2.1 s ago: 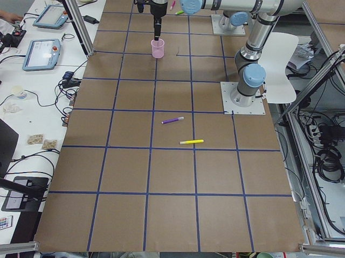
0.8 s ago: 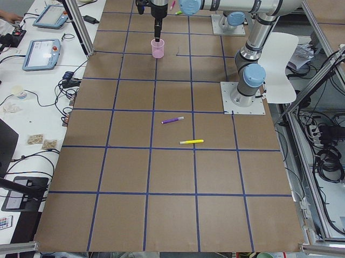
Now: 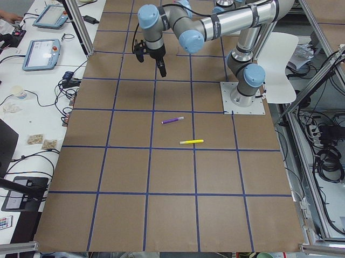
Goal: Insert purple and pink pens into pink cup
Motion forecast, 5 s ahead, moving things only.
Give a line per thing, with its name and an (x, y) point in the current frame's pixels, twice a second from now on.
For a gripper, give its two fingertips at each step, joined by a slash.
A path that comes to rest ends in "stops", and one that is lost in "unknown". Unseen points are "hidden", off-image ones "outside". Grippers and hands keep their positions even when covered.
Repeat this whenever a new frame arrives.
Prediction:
purple pen: (172, 120) (172, 120) (172, 120) (172, 120) (172, 120) (172, 120) (172, 120) (171, 119) (171, 118) (169, 115) (168, 113)
robot's left gripper: (164, 78)/(160, 65) (162, 105)/(157, 93) (166, 119)/(161, 107) (167, 127)/(162, 115) (167, 125)/(163, 116) (167, 126)/(163, 118) (166, 125)/(164, 120) (165, 123)/(164, 121) (164, 121)/(163, 119) (163, 119)/(162, 116) (161, 116)/(160, 113)
robot's right gripper: outside outside outside outside (178, 3)/(169, 1) (177, 5)/(170, 3) (174, 4)/(171, 3) outside outside outside outside

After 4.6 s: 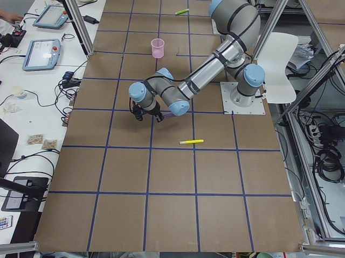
purple pen: (169, 114) (168, 113) (167, 111) (166, 108) (166, 106) (165, 103) (161, 85) (158, 66) (157, 44) (158, 31) (159, 31)
pink pen: hidden hidden (154, 28) (155, 31) (156, 37) (158, 42) hidden hidden hidden (158, 46) (158, 46)
robot's left gripper: (163, 118)/(162, 116) (161, 115)/(160, 113) (160, 114)/(159, 111) (160, 113)/(159, 111) (160, 113)/(159, 110) (156, 106)/(155, 104) (152, 92)/(152, 89) (145, 65)/(144, 62) (142, 34)/(142, 31) (149, 28)/(149, 25) (153, 26)/(153, 24)
robot's right gripper: outside (159, 1)/(156, 1) (158, 20)/(155, 19) (157, 28)/(154, 27) (160, 33)/(157, 32) (161, 37)/(157, 36) (162, 31)/(150, 27) (157, 2)/outside outside outside outside

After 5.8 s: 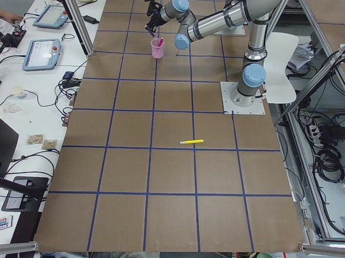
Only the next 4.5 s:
purple pen: (153, 35) (155, 38) (156, 41) (156, 45) stops
robot's left gripper: (147, 29)/(147, 27) (147, 33)/(148, 30) (150, 36)/(151, 34) (150, 40)/(152, 35) (146, 41)/(148, 30) (144, 42)/(144, 29) (158, 52)/(160, 40) (163, 41)/(164, 30) (161, 37)/(162, 27) (162, 40)/(164, 29)

